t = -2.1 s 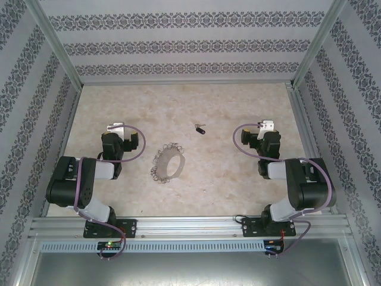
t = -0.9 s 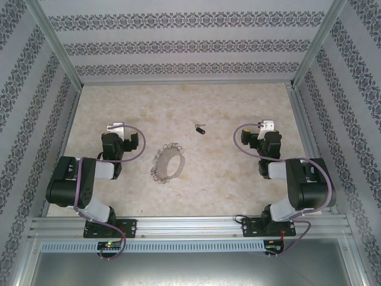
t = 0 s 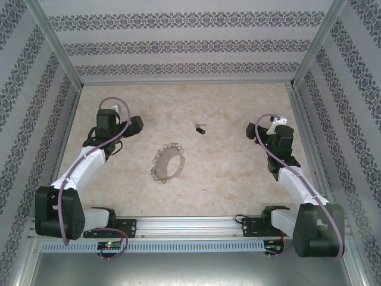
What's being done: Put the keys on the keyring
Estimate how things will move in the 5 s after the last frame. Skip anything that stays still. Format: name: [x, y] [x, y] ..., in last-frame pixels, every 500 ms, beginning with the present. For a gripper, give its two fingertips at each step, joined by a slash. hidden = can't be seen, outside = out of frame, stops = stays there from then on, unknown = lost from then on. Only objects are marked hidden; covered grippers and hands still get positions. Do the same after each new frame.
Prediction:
robot's left gripper: [119, 127]/[138, 121] [155, 146]/[172, 144] [176, 153]/[189, 153] [182, 149]/[195, 150] [179, 149]/[192, 150] [171, 137]/[186, 137] [158, 138]/[175, 137] [156, 141]/[172, 140] [156, 141]/[172, 141] [156, 142]/[173, 141] [152, 142]/[169, 140]
robot's right gripper: [252, 124]/[268, 128] [215, 146]/[229, 147] [212, 151]/[224, 153] [214, 151]/[226, 152] [208, 153]/[218, 154] [188, 151]/[195, 151] [179, 152]/[186, 152] [176, 154]/[183, 154] [179, 155]/[185, 154] [179, 146]/[186, 146] [174, 151]/[180, 150]

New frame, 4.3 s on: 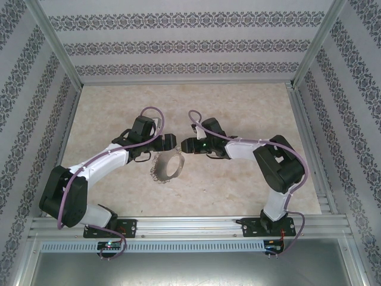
metal plate with keyrings: [167, 164] [167, 164] [166, 165] [166, 165] [166, 165] [166, 165] [166, 165] [166, 165] [166, 164] [173, 152] [181, 134]
robot's left gripper: [157, 142]/[174, 141] [152, 141]/[169, 139] [153, 143]/[170, 141] [168, 153]/[179, 152] [177, 154]/[185, 155] [162, 139]/[175, 138] [154, 135]/[168, 134] [154, 136]/[168, 135] [153, 137]/[167, 136] [155, 135]/[169, 134] [166, 125]/[175, 125]
robot's right gripper: [181, 147]/[188, 147] [174, 149]/[181, 149] [177, 154]/[184, 153] [194, 149]/[202, 149] [201, 159]/[209, 159] [184, 153]/[189, 152] [183, 157]/[187, 155] [181, 156]/[184, 154] [182, 156]/[182, 156] [184, 142]/[184, 142] [192, 123]/[192, 123]

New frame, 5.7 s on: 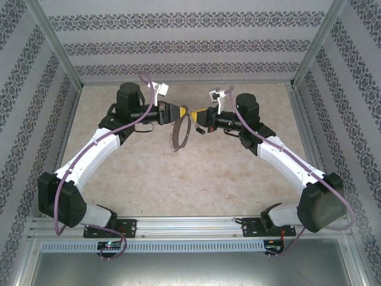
metal plate with keyrings: [181, 129] [182, 130] [182, 131] [182, 131] [183, 130] [184, 129] [187, 130] [192, 132] [190, 133] [190, 137] [195, 147]
robot's left gripper: [183, 110]/[185, 111] [185, 111]/[188, 112] [186, 112]/[189, 114] [188, 110]/[191, 113] [189, 112]/[192, 114] [188, 113]/[189, 113] [185, 112]/[189, 115] [181, 110]/[187, 114] [187, 113]/[192, 117] [189, 112]/[193, 116] [189, 116]/[193, 119]

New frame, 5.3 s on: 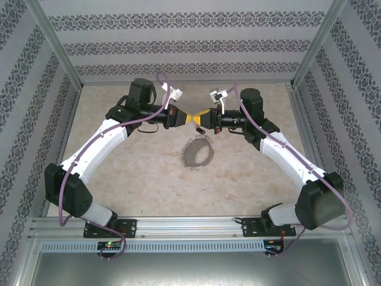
metal plate with keyrings: [197, 152] [199, 151] [198, 151] [176, 164] [168, 168] [168, 168] [168, 168] [168, 168] [170, 168] [173, 169] [177, 169]
robot's left gripper: [191, 118]/[191, 119] [184, 122]/[190, 124] [179, 123]/[187, 125] [176, 124]/[184, 126] [175, 134]/[184, 135] [182, 155]/[187, 156] [181, 157]/[186, 158] [179, 157]/[184, 159] [179, 159]/[183, 160] [181, 156]/[184, 157] [182, 152]/[182, 153]
robot's right gripper: [194, 119]/[194, 118] [209, 129]/[215, 131] [209, 137]/[216, 140] [186, 151]/[192, 153] [203, 142]/[210, 144] [205, 147]/[212, 149] stops

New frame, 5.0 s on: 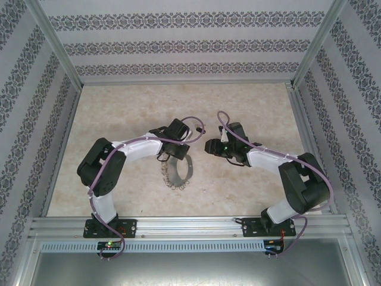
metal plate with keyrings: [177, 169] [181, 157] [185, 146] [188, 142] [191, 141] [193, 140] [194, 143] [194, 142] [193, 138] [192, 136] [191, 129]
robot's left gripper: [182, 152]/[182, 152] [185, 133]/[185, 133] [185, 129]/[185, 129] [189, 125]/[190, 125] [192, 126]/[192, 127] [193, 127]/[193, 127] [193, 127]/[193, 127] [193, 127]/[193, 128] [193, 125]/[194, 125] [185, 110]/[189, 120] [180, 101]/[184, 105]
robot's right gripper: [206, 147]/[213, 149] [205, 130]/[211, 131] [203, 121]/[207, 120] [196, 124]/[197, 121] [198, 124]/[198, 121] [196, 124]/[196, 121] [194, 126]/[194, 123] [194, 126]/[194, 124] [194, 122]/[194, 122] [195, 117]/[195, 116] [198, 104]/[198, 104]

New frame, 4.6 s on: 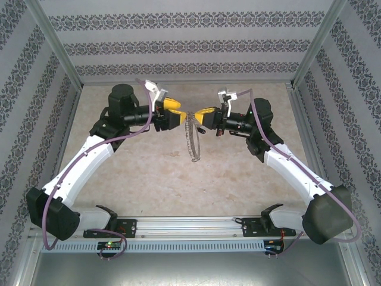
metal plate with keyrings: [192, 136] [190, 128] [188, 119] [186, 111] [185, 108] [183, 106] [186, 108] [182, 116] [180, 123] [183, 122] [183, 121]
robot's left gripper: [181, 106]/[186, 115] [180, 99]/[184, 103] [181, 90]/[183, 93] [184, 87]/[185, 89] [184, 85]/[185, 86] [185, 85]/[185, 85] [188, 87]/[188, 87] [187, 97]/[187, 97] [187, 107]/[187, 107] stops
robot's right gripper: [196, 115]/[196, 115] [198, 101]/[198, 101] [197, 87]/[197, 87] [192, 85]/[192, 85] [191, 85]/[191, 85] [188, 86]/[188, 85] [205, 84]/[207, 82] [203, 109]/[205, 107] [188, 106]/[189, 105] [195, 104]/[196, 104] [199, 108]/[200, 107]

